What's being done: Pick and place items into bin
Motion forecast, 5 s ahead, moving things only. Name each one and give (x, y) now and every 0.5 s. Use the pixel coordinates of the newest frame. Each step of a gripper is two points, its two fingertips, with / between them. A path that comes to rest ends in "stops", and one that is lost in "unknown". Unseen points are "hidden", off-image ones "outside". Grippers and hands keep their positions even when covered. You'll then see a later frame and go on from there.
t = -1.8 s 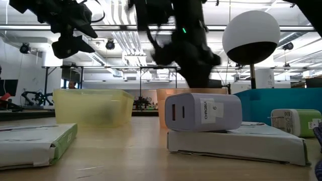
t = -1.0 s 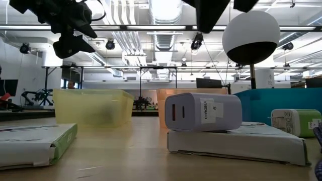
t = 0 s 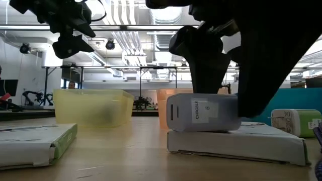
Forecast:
lavender USB charger block: (204, 113) (204, 113) (194, 86) (184, 59) (190, 92) (194, 118) stops
green and white charger plug: (296, 123) (296, 123) (296, 123) (296, 123) (296, 123) (296, 122) (294, 122) (294, 123) (294, 123) (285, 73) (186, 70)
robot's right gripper: (244, 121)/(204, 115) (229, 121)/(202, 119) (198, 77)/(189, 81) (188, 61)/(192, 64) (191, 78)/(191, 79) (287, 58)/(254, 64) outside/(290, 112) (315, 120)/(277, 114) outside/(284, 125) (295, 77)/(279, 81) (186, 70)/(189, 73)

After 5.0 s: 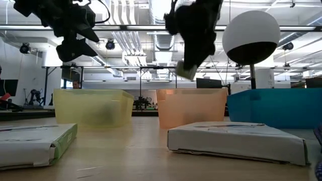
green and white charger plug: (186, 70) (186, 97) (185, 119) stops
coiled dark braided cable: (320, 150) (320, 150) (320, 150) (320, 151) (298, 93) (276, 35) (186, 22) (156, 27) (159, 28) (141, 47) (99, 58)
flat white cardboard box: (237, 142) (237, 142) (237, 142) (237, 142) (234, 141) (232, 140) stops
robot's left gripper: (96, 54)/(98, 42) (96, 58)/(97, 45) (97, 57)/(98, 44) (97, 57)/(98, 44) (97, 57)/(98, 44) (97, 56)/(98, 44) (114, 7)/outside (129, 28)/(121, 15) (138, 26)/(133, 17) (127, 40)/(127, 39) (92, 44)/(92, 44)
robot's right gripper: (186, 70)/(189, 73) (226, 50)/(212, 58) outside/(293, 29) outside/(321, 141) outside outside (160, 24)/(160, 25) (146, 29)/(146, 29) (147, 29)/(147, 29) (147, 27)/(151, 33) (155, 21)/(168, 39)

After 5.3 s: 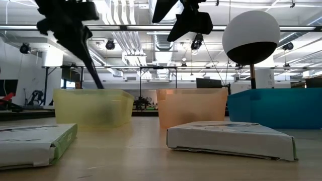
lavender USB charger block: (194, 118) (194, 118) (194, 118) (194, 118) (194, 118) (194, 118) (194, 115) (187, 113) (183, 113) stops
green and white charger plug: (185, 119) (185, 119) (185, 119) (185, 119) (185, 119) (185, 119) (186, 117) (176, 115) (171, 115) stops
coiled dark braided cable: (94, 75) (91, 103) (91, 107) stops
flat white cardboard box: (231, 139) (231, 139) (231, 139) (231, 139) (231, 139) (231, 139) (222, 138) (198, 136) (188, 135) stops
translucent orange bin: (192, 108) (192, 108) (192, 108) (192, 108) (192, 108) (192, 108) (190, 105) (185, 97) (183, 94) stops
robot's left gripper: (90, 63)/(89, 63) (92, 74)/(88, 75) (84, 48)/(70, 35) (110, 41)/(100, 30) (142, 53)/(142, 53) (176, 87)/(176, 87) (188, 107)/(188, 107) (161, 128)/(161, 128) (161, 88)/(161, 88) (158, 67)/(158, 67) (162, 74)/(162, 74)
robot's right gripper: (155, 24)/(167, 41) (156, 26)/(168, 42) (195, 22)/(195, 47) (302, 57)/(289, 82) (285, 89)/(305, 103) (288, 125)/(290, 126) (273, 134)/(275, 135) (240, 126)/(242, 126) (215, 86)/(216, 87) (210, 57)/(211, 58) (198, 67)/(198, 67)

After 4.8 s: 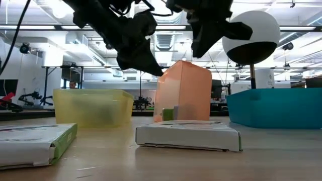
lavender USB charger block: (183, 113) (183, 113) (185, 113) (191, 113) (197, 112) (203, 112) (200, 112) (202, 115) (195, 115) (186, 119) (186, 119)
green and white charger plug: (171, 115) (171, 115) (174, 114) (183, 114) (189, 114) (196, 115) (194, 113) (196, 115) (187, 116) (175, 120) (175, 120)
translucent orange bin: (183, 94) (183, 94) (183, 94) (186, 94) (192, 93) (198, 92) (200, 86) (210, 91) (202, 97) (193, 107) (193, 107)
robot's left gripper: (160, 74)/(160, 74) (161, 76)/(161, 76) (174, 76)/(174, 76) (182, 78)/(182, 78) (191, 73)/(191, 73) (197, 84)/(197, 84) (203, 81)/(203, 81) (192, 99)/(192, 99) (179, 103)/(179, 103) (176, 90)/(176, 90) (152, 76)/(152, 76)
robot's right gripper: (195, 59)/(195, 59) (198, 70)/(199, 70) (191, 72)/(192, 72) (230, 80)/(231, 80) (218, 53)/(218, 53) (230, 84)/(231, 85) (219, 59)/(220, 59) (231, 68)/(231, 68) (228, 83)/(229, 83) (210, 81)/(211, 81) (197, 87)/(198, 87)

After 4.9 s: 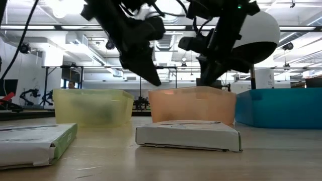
lavender USB charger block: (186, 119) (186, 119) (177, 119) (170, 119) (167, 119) (167, 119) (167, 119) (167, 119) (167, 119) (167, 119) hidden
green and white charger plug: (175, 120) (175, 120) (169, 120) (164, 120) (162, 120) (162, 120) (162, 120) (162, 120) (162, 120) (162, 120) hidden
flat white cardboard box: (188, 135) (188, 135) (188, 135) (188, 135) (188, 135) (201, 139) (229, 147) (255, 155) stops
translucent orange bin: (193, 107) (193, 107) (187, 108) (182, 108) stops
robot's left gripper: (156, 83)/(156, 83) (131, 58)/(131, 58) (125, 57)/(125, 57) (121, 60)/(121, 60) (117, 57)/(117, 57) (99, 51)/(99, 51) (88, 41)/(88, 41) (93, 21)/(93, 21) (126, 26)/(125, 24) (149, 31)/(148, 9) (164, 78)/(166, 71)
robot's right gripper: (201, 89)/(201, 89) (188, 96)/(189, 96) (173, 101)/(174, 101) (161, 86)/(161, 86) (188, 65)/(188, 65) (188, 126)/(189, 126) (252, 143)/(251, 143) (221, 45)/(221, 46) outside outside outside

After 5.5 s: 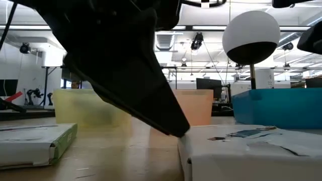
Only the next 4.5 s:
flat white cardboard box: (256, 155) (255, 156) (255, 156) (255, 156) (255, 156) (256, 156) (250, 154) (250, 154) (256, 155) (269, 156)
robot's left gripper: (177, 129)/(180, 127) (160, 111)/(161, 108) (174, 116)/(175, 114) (180, 121)/(181, 118) (187, 123)/(189, 120) (172, 122)/(173, 119) (162, 137)/(163, 135) (160, 141)/(160, 139) (159, 141)/(160, 139) (178, 126)/(180, 122)
robot's right gripper: outside outside outside outside outside outside outside/(320, 122) (274, 122)/(261, 120) (316, 168)/(296, 158) outside

